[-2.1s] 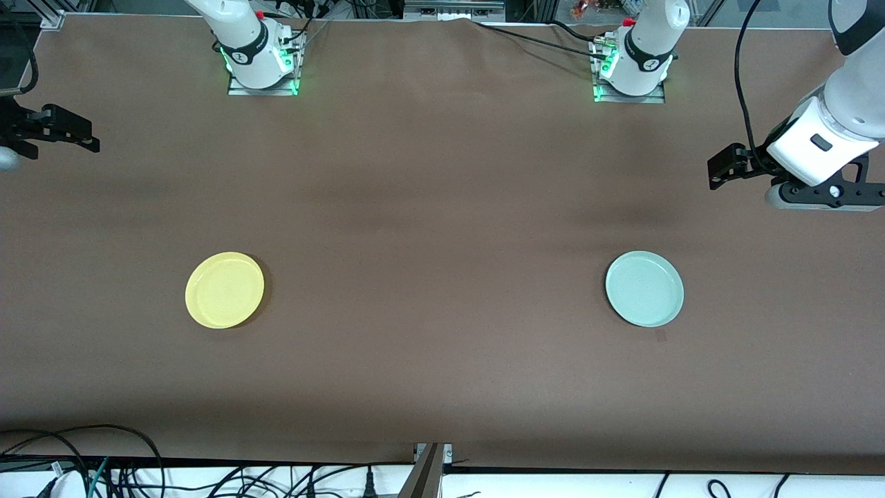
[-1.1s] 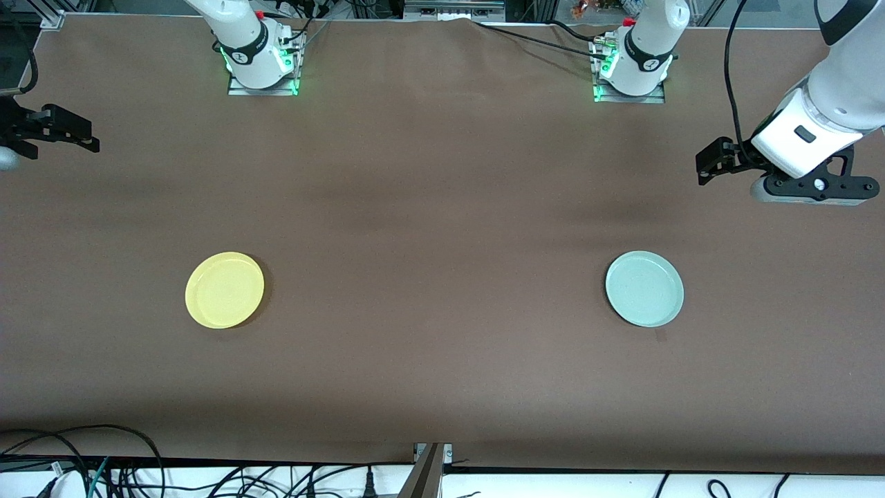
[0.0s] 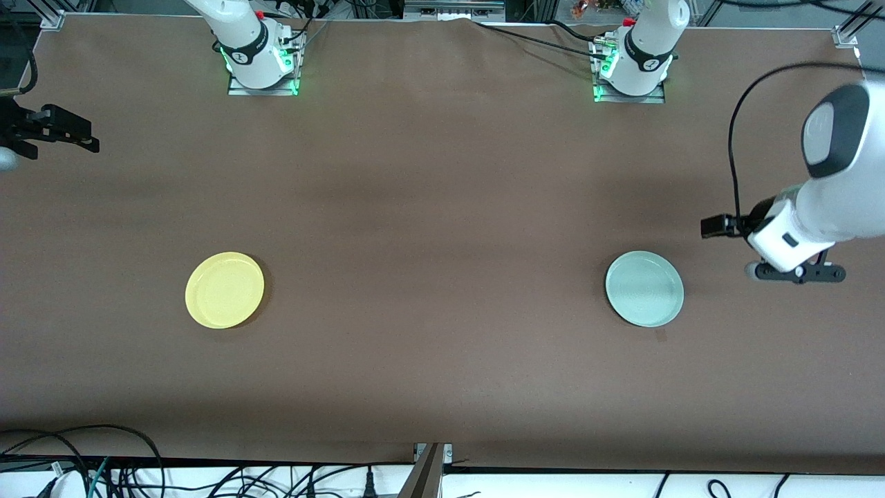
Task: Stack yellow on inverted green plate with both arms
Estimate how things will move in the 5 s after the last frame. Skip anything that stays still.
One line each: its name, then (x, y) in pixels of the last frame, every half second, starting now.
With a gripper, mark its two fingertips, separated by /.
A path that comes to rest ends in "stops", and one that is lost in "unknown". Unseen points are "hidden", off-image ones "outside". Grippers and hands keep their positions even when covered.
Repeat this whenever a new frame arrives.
robot's left gripper: (704, 232)/(752, 234) (670, 269)/(710, 270) (661, 279)/(697, 280) (670, 290)/(707, 292) (672, 291)/(700, 293) (675, 292)/(693, 293) (675, 291)/(689, 292) stops
robot's right gripper: (38, 153)/(94, 147) (38, 153)/(94, 147) (38, 153)/(95, 147) (38, 153)/(95, 147) (38, 153)/(95, 147) (40, 157)/(97, 151) (49, 177)/(103, 172) (53, 189)/(106, 185) (66, 219)/(118, 215) (95, 251)/(141, 248) (114, 262)/(156, 262)

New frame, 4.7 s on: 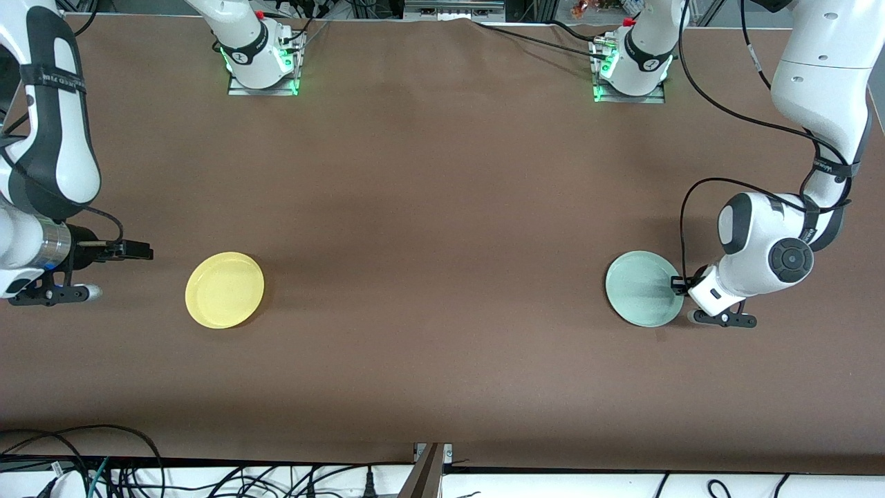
green plate: (644, 289) (644, 289) (644, 289) (644, 291) (632, 287) (598, 272) (550, 251) (502, 229) (486, 229) (482, 231) (469, 224)
robot's left gripper: (675, 291)/(684, 292) (677, 291)/(682, 292) (679, 292)/(680, 292) (684, 295)/(685, 296) (680, 291)/(681, 291) (634, 273)/(636, 273) (562, 225)/(564, 225) (505, 209)/(506, 208) (490, 211)/(491, 210) (484, 211)/(485, 211) (462, 209)/(469, 201)
robot's right gripper: (105, 257)/(149, 255) (120, 268)/(161, 269) (138, 278)/(174, 280) (151, 280)/(185, 284) (163, 285)/(195, 291) (171, 286)/(200, 290) (171, 286)/(200, 289) (184, 288)/(195, 289) (190, 289)/(191, 289) (189, 293)/(190, 293) (174, 292)/(175, 292)

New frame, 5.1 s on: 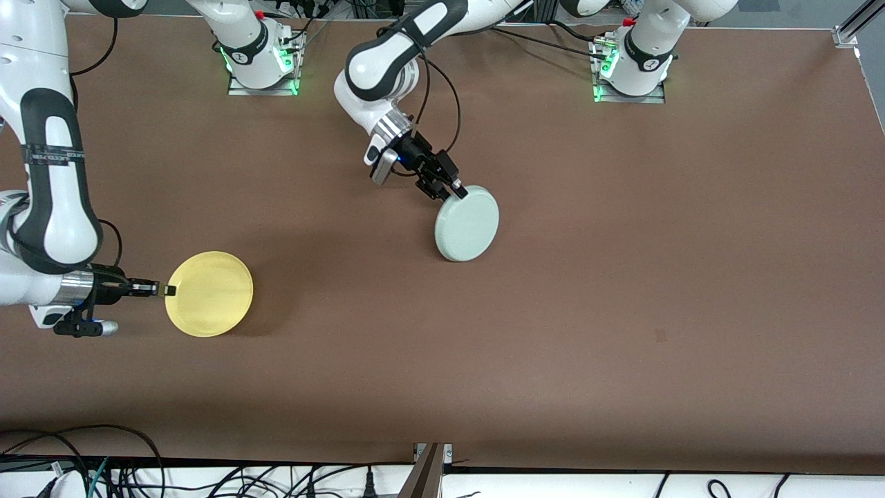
yellow plate: (209, 293) (193, 283) (188, 275) (236, 274) (284, 273) (340, 257) (401, 230) (444, 214) (448, 217) (451, 218) (454, 221)
robot's left gripper: (457, 206)/(466, 197) (426, 194)/(447, 178) (399, 205)/(426, 196) (407, 247)/(444, 240) (470, 290)/(515, 286) (565, 261)/(617, 261) (688, 216)/(741, 222) (704, 180)/(755, 184) (715, 193)/(766, 195) (739, 202)/(796, 201) (732, 202)/(788, 201)
robot's right gripper: (172, 291)/(173, 291) (155, 283)/(156, 283) (147, 277)/(148, 277) (176, 274)/(177, 274) (225, 278)/(226, 277) (311, 259)/(312, 259) (375, 229)/(376, 229) (407, 212)/(408, 212) (411, 215)/(412, 215) (416, 215)/(416, 215) (419, 219)/(421, 219)

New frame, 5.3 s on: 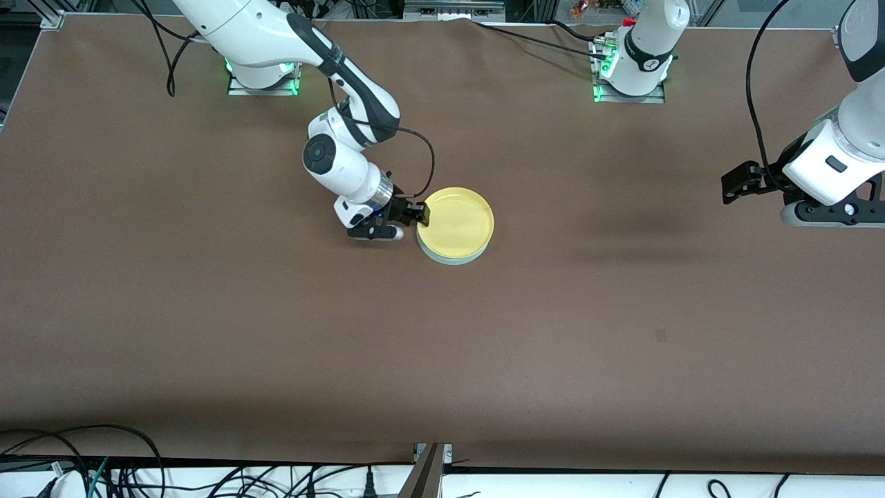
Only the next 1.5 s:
robot's right gripper: (410, 223)/(426, 223) (313, 240)/(353, 241) (175, 246)/(219, 242) (85, 206)/(141, 202)

